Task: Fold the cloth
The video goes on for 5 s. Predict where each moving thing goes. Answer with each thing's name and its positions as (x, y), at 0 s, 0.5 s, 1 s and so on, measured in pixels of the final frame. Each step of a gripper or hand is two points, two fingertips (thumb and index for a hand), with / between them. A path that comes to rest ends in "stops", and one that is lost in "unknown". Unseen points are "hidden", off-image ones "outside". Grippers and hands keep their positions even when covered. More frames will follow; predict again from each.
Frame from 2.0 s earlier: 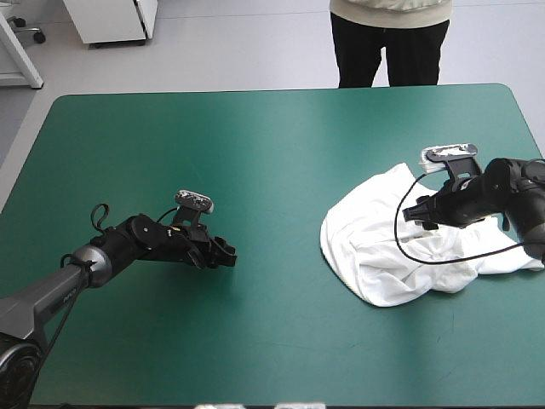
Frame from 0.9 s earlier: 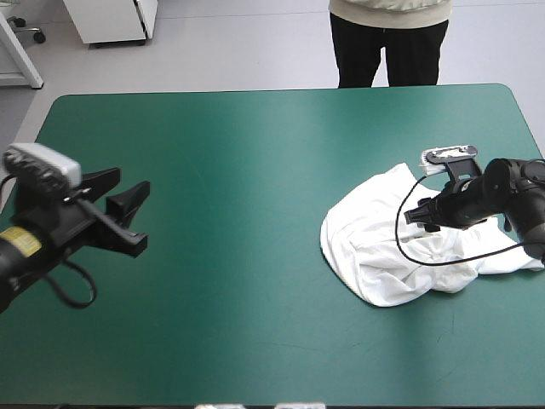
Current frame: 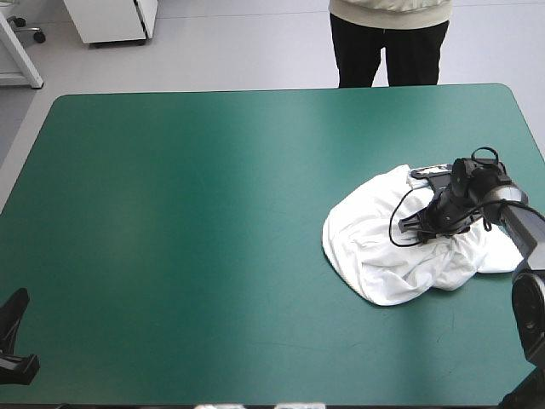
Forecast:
white T-shirt: (410, 237) (392, 232) (279, 242) (264, 251) stops
left gripper: (0, 285)/(26, 290) (0, 278)/(22, 283) (0, 273)/(28, 279) (3, 272)/(42, 278) (56, 247)/(89, 253) (149, 231)/(158, 239) (182, 260)/(191, 264) stops
right gripper: (421, 239)/(421, 233) (403, 233)/(404, 228) (301, 232)/(302, 228) (283, 252)/(284, 248) (306, 227)/(290, 206) (402, 189)/(390, 160) (445, 193)/(435, 161) (433, 195)/(424, 163) (391, 200)/(389, 178) (377, 215)/(374, 199) (378, 224)/(377, 219)

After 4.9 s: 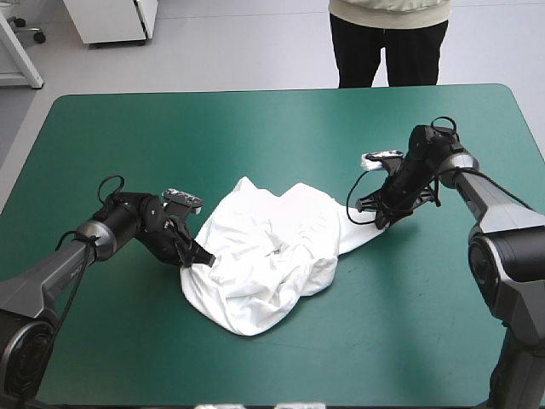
white T-shirt: (267, 250) (265, 244) (261, 178) (238, 127) (234, 196) (283, 226) (281, 229) stops
left gripper: (184, 264)/(187, 266) (187, 236)/(192, 240) (141, 119)/(145, 122) (41, 17)/(49, 20) outside (118, 105)/(123, 110) (178, 129)/(181, 133) (200, 129)/(211, 132) (176, 137)/(189, 142) (163, 160)/(174, 174) (164, 182)/(172, 202)
right gripper: (379, 227)/(378, 222) (371, 207)/(371, 202) (394, 117)/(393, 112) (456, 44)/(457, 37) outside (484, 94)/(487, 85) (430, 119)/(430, 113) (410, 129)/(408, 110) (412, 151)/(406, 121) (412, 193)/(403, 160) (404, 236)/(393, 204)

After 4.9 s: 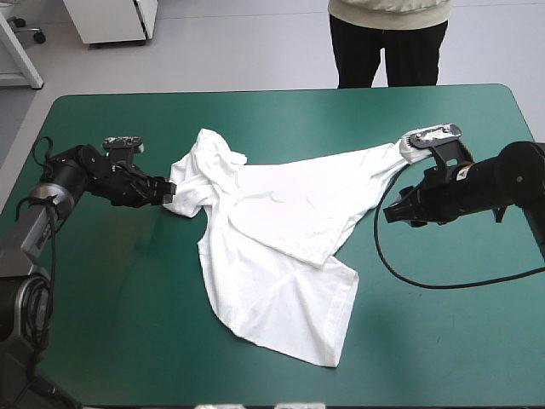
white T-shirt: (282, 233) (282, 233) (282, 233) (282, 233) (282, 233) (282, 233) (278, 222) (263, 181) (251, 147) (262, 172) (273, 196)
left gripper: (163, 179)/(171, 202) (167, 188)/(174, 204) (171, 197)/(176, 206) (175, 205)/(178, 207) (175, 205)/(178, 208) (175, 205)/(178, 208) (163, 187)/(167, 189) (119, 117)/(124, 121) (78, 53)/(85, 58) (78, 35)/(85, 39) (78, 17)/(84, 21)
right gripper: (410, 225)/(400, 192) (388, 264)/(374, 235) (366, 303)/(348, 278) (346, 340)/(324, 318) (333, 367)/(308, 349) (327, 370)/(311, 359) (334, 327)/(331, 323) (365, 197)/(367, 191) (397, 77)/(404, 69) (443, 56)/(448, 48) (489, 35)/(493, 28)

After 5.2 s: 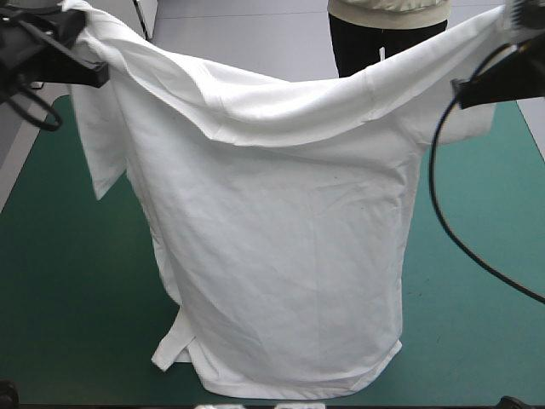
white T-shirt: (277, 204) (283, 195) (285, 211) (284, 218) stops
left gripper: (77, 11)/(84, 15) (145, 52)/(150, 56) (172, 90)/(176, 93) (175, 103)/(180, 108) (162, 98)/(177, 110) (152, 163)/(171, 177) (152, 266)/(164, 280) (159, 295)/(167, 310) (161, 312)/(165, 317) stops
right gripper: (502, 28)/(506, 21) (434, 53)/(435, 47) (405, 92)/(405, 87) (399, 110)/(398, 102) (421, 116)/(418, 91) (437, 164)/(431, 132) (443, 228)/(433, 201) (429, 258)/(423, 237) (433, 279)/(427, 249) (424, 289)/(420, 268) (414, 296)/(411, 288)
human hand: outside outside outside outside outside outside (455, 29)/(455, 36) (449, 39)/(451, 44) outside outside outside

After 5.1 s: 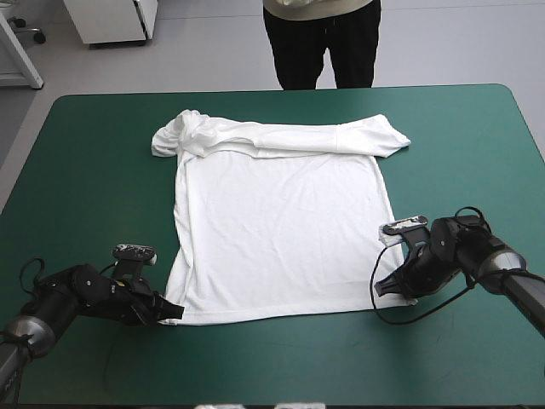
white T-shirt: (284, 219) (280, 202) (281, 150) (295, 151) (262, 165) (264, 139) (265, 75) (267, 79) (272, 132) (273, 171) (273, 214)
left gripper: (162, 314)/(164, 318) (159, 250)/(163, 255) (128, 123)/(132, 128) outside outside outside outside outside (153, 140)/(156, 143) (148, 233)/(151, 236) (137, 307)/(141, 311)
right gripper: (410, 298)/(409, 294) (385, 254)/(385, 249) (413, 108)/(415, 101) outside outside outside outside outside (389, 125)/(389, 119) (399, 219)/(398, 214) (411, 302)/(410, 297)

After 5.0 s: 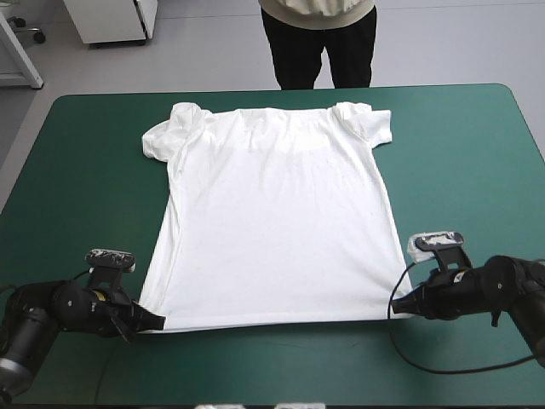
white T-shirt: (273, 217) (274, 240) (275, 244) stops
left gripper: (136, 313)/(140, 317) (127, 331)/(130, 336) (135, 299)/(138, 308) (148, 241)/(152, 258) (162, 184)/(165, 209) (170, 197)/(183, 210) (169, 207)/(174, 210) (166, 208)/(170, 210) stops
right gripper: (412, 308)/(411, 303) (421, 332)/(420, 327) (421, 319)/(420, 309) (421, 291)/(420, 276) (421, 264)/(420, 242) (421, 262)/(419, 239) (420, 260)/(416, 238) (405, 222)/(401, 197) (375, 198)/(372, 177) (376, 197)/(375, 188) (376, 199)/(375, 195)

